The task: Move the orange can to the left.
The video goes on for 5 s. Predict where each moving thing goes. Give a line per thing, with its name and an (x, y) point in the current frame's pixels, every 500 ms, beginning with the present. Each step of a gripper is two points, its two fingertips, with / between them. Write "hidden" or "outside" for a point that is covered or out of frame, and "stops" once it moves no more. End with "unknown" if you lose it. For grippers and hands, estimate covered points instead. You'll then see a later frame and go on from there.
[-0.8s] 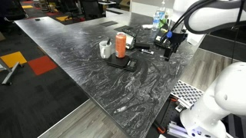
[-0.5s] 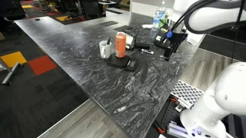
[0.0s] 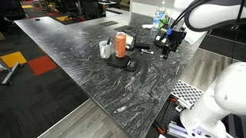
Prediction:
gripper: (173, 51)/(166, 58) (169, 48)/(157, 51) (157, 42)/(144, 40) (156, 41)/(143, 39) (153, 40)/(140, 37) (146, 38)/(135, 35) (136, 36)/(133, 36) (127, 41)/(127, 41) (124, 46)/(124, 46) (124, 50)/(124, 50) (123, 53)/(123, 53)

